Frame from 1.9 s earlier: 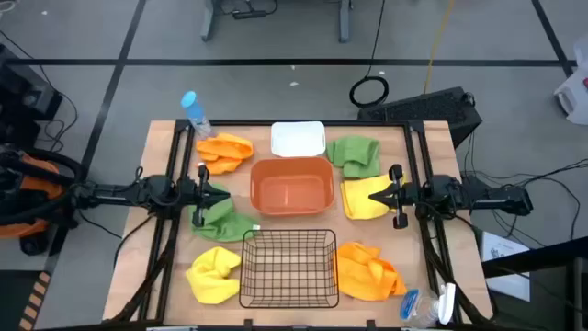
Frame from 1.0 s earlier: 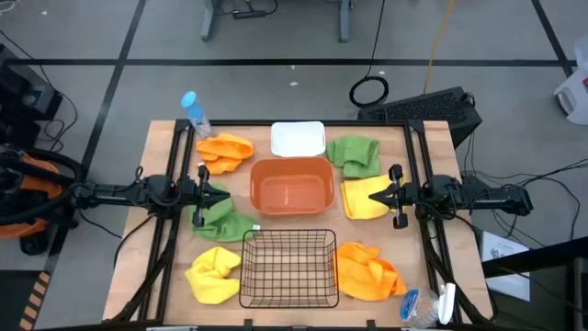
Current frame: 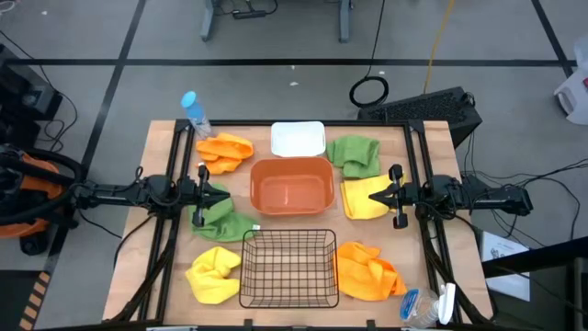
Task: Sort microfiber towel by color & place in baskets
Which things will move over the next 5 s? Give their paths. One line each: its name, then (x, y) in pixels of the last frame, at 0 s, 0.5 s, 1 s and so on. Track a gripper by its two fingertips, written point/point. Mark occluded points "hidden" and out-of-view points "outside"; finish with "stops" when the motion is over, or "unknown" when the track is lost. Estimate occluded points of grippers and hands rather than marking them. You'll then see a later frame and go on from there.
robot's left gripper: (230, 195)/(230, 197) (230, 195)/(230, 197) (230, 195)/(230, 197) (230, 195)/(230, 197) (227, 191)/(227, 193) (212, 179)/(212, 179) (218, 175)/(218, 176) (234, 189)/(234, 191) (238, 187)/(238, 189) (238, 185)/(238, 187) (230, 208)/(230, 210)
robot's right gripper: (369, 197)/(369, 197) (369, 197)/(369, 197) (369, 197)/(369, 197) (369, 197)/(369, 197) (369, 197)/(369, 197) (369, 196)/(369, 196) (369, 197)/(369, 197) (368, 197)/(368, 197) (378, 187)/(378, 187) (383, 169)/(383, 169) (358, 184)/(358, 184)

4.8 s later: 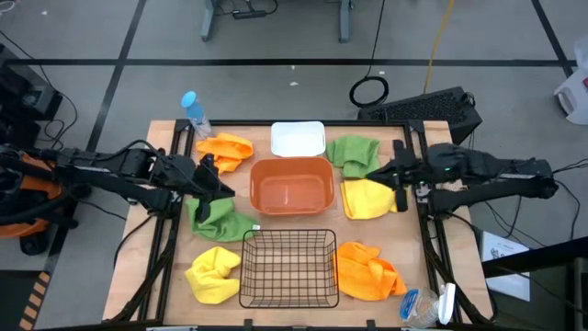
crumpled yellow towel: (213, 276) (213, 276) (213, 276) (213, 276) (214, 275) (215, 274) (222, 266) (239, 249) (253, 244) (264, 246) (270, 250)
robot's left gripper: (235, 193)/(235, 195) (221, 237)/(221, 239) (207, 260)/(208, 272) (208, 260)/(210, 284) (211, 265)/(212, 278) (214, 272)/(214, 274) (205, 257)/(205, 259) (237, 236)/(237, 238) (258, 228)/(258, 230) (271, 244)/(272, 247) (273, 249)/(273, 251)
robot's right gripper: (364, 177)/(364, 177) (352, 193)/(352, 193) (352, 198)/(352, 198) (345, 206)/(345, 206) (339, 214)/(339, 214) (340, 229)/(340, 229) (336, 244)/(336, 244) (315, 255)/(315, 255) (286, 270)/(288, 255) (272, 265)/(278, 234) (275, 263)/(276, 240)

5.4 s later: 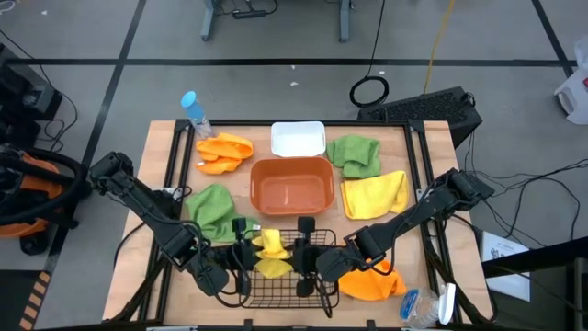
crumpled yellow towel: (271, 253) (274, 253) (285, 255) (301, 258) (315, 260) (304, 275) (304, 274) (305, 272) stops
robot's left gripper: (273, 249)/(273, 252) (270, 246)/(271, 261) (258, 257)/(258, 278) (247, 231)/(253, 250) (247, 224)/(254, 242) (247, 227)/(253, 245) (248, 228)/(254, 246) (248, 231)/(254, 249) (249, 233)/(254, 251) (250, 233)/(255, 251) (254, 238)/(259, 257)
robot's right gripper: (275, 254)/(275, 251) (278, 257)/(278, 256) (297, 257)/(297, 256) (321, 248)/(321, 247) (324, 264)/(324, 262) (307, 277)/(307, 276) (305, 280)/(305, 278) (307, 278)/(306, 269) (312, 269)/(312, 254) (315, 275)/(314, 262) (311, 270)/(311, 268)

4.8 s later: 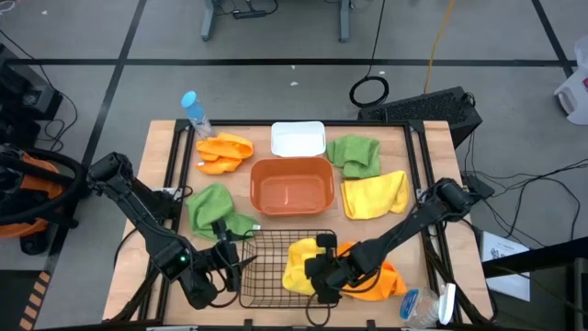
folded yellow towel: (374, 196) (374, 196) (374, 196) (374, 195) (375, 194) (374, 194) (369, 196) (350, 206) (328, 218) (316, 228) (304, 232)
robot's left gripper: (254, 237)/(258, 256) (254, 238)/(259, 257) (254, 238)/(259, 257) (254, 238)/(259, 257) (255, 238)/(259, 257) (255, 238)/(259, 257) (255, 238)/(259, 257) (257, 240)/(261, 259) (277, 244)/(281, 264) (292, 241)/(295, 263) (305, 252)/(307, 275)
robot's right gripper: (312, 269)/(312, 267) (310, 272)/(310, 266) (328, 263)/(328, 250) (354, 230)/(357, 220) (361, 220)/(368, 207) (367, 214)/(375, 205) (362, 210)/(363, 210) (344, 216)/(344, 216) (336, 225)/(336, 224) (328, 235)/(328, 235) (312, 244)/(312, 244)

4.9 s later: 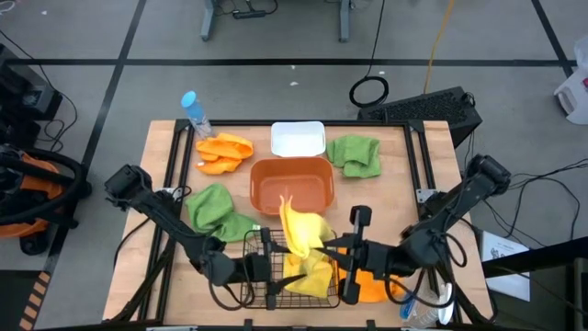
folded yellow towel: (304, 232) (301, 234) (301, 229) (300, 224) (298, 228) (294, 245) (290, 262) (290, 265) (293, 259) stops
robot's left gripper: (304, 254)/(306, 277) (309, 244)/(312, 256) (295, 269)/(296, 278) (301, 226)/(314, 253) (292, 220)/(301, 233) (300, 236)/(306, 249) (285, 264)/(285, 265) (293, 273)/(293, 273) (292, 264)/(295, 271) (295, 256)/(299, 268) (299, 258)/(302, 270)
robot's right gripper: (315, 244)/(315, 244) (309, 247)/(309, 247) (310, 236)/(310, 235) (305, 228)/(305, 228) (307, 240)/(307, 240) (307, 240)/(307, 240) (310, 262)/(310, 262) (301, 276)/(301, 270) stops

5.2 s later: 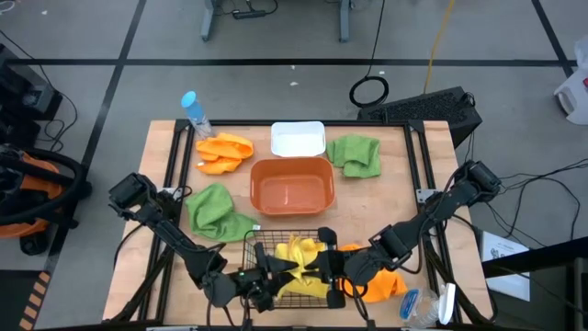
crumpled yellow towel: (308, 268) (308, 268) (308, 268) (308, 268) (307, 268) (307, 269) (308, 281) (310, 281) (311, 277) stops
folded yellow towel: (295, 262) (293, 261) (291, 262) (287, 263) (283, 261) (278, 262) (278, 271) (280, 274) (282, 275) stops
black wire basket: (290, 268) (290, 268) (290, 268) (290, 268) (290, 268) (290, 268) (293, 276) (294, 278) stops
robot's left gripper: (300, 263)/(301, 271) (297, 269)/(297, 269) (291, 268)/(291, 268) (289, 260)/(288, 265) (275, 265)/(274, 277) (263, 250)/(264, 262) (256, 243)/(259, 256) (258, 245)/(260, 258) (259, 248)/(261, 261) (261, 254)/(263, 267) (262, 248)/(264, 260)
robot's right gripper: (300, 273)/(299, 272) (302, 275)/(301, 268) (312, 270)/(311, 251) (316, 279)/(315, 260) (297, 291)/(297, 276) (282, 254)/(282, 252) (285, 261)/(285, 261) (283, 259)/(283, 259) (280, 259)/(280, 259) (292, 270)/(292, 270) (296, 269)/(296, 259)

